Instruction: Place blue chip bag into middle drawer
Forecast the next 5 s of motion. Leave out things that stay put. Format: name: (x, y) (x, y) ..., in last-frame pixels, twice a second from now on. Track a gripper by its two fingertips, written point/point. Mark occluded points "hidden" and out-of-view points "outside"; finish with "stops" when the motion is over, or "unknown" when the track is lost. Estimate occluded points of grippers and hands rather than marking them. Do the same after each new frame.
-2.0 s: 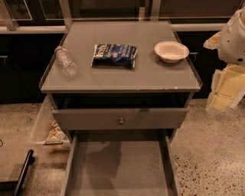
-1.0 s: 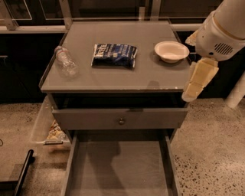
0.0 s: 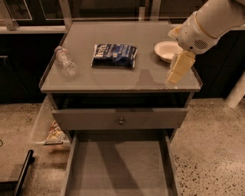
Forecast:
robot gripper with yellow fingers: (169, 85)/(168, 34) (158, 80)/(161, 33) (150, 77)/(154, 32) (145, 74)/(150, 30) (143, 74)/(148, 32) (141, 74)/(147, 34) (140, 74)/(145, 37) (136, 74)/(141, 39) (132, 73)/(138, 38) (125, 71)/(133, 37) (118, 69)/(126, 36)

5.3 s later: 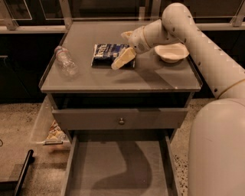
blue chip bag: (114, 56) (114, 56) (114, 56) (113, 56) (112, 56) (112, 54) (111, 54) (111, 56) (111, 56) (115, 63) (120, 70)
robot gripper with yellow fingers: (114, 68)/(122, 35) (114, 68)/(122, 36) (114, 69)/(123, 36) (113, 64)/(118, 43) (113, 57)/(115, 47) (113, 55)/(115, 47) (113, 55)/(114, 47) (113, 55)/(115, 47) (114, 55)/(115, 45) (118, 62)/(120, 51) (123, 70)/(126, 58)

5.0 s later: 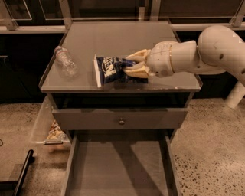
blue chip bag: (120, 70) (126, 90) (128, 104) (130, 115) (130, 126) (128, 136) (128, 140) (119, 154) (113, 166) (115, 168) (119, 167)
robot gripper with yellow fingers: (123, 70)/(126, 58) (130, 91)/(131, 79) (133, 104)/(134, 93) (134, 115)/(135, 103) (133, 125)/(134, 114) (132, 136)/(132, 124) (131, 139)/(132, 128) (122, 154)/(123, 143) (116, 166)/(116, 156) (117, 169)/(118, 159) (121, 167)/(122, 158)

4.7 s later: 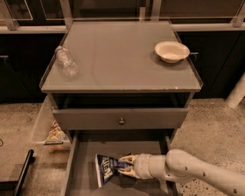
blue chip bag: (115, 169) (121, 165) (128, 162) (133, 161) stops
robot gripper with yellow fingers: (118, 170)/(119, 160) (122, 166)/(123, 157) (129, 163)/(131, 154) (134, 163)/(136, 154) (135, 163)/(136, 154) (135, 163)/(136, 155) (134, 163)/(135, 155) (134, 167)/(136, 152) (136, 176)/(141, 143) (141, 180)/(147, 137) (149, 179)/(154, 133)

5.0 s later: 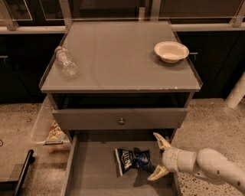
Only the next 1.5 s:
robot gripper with yellow fingers: (149, 179)/(154, 133) (155, 178)/(161, 130) (160, 176)/(164, 127) (162, 175)/(166, 124)

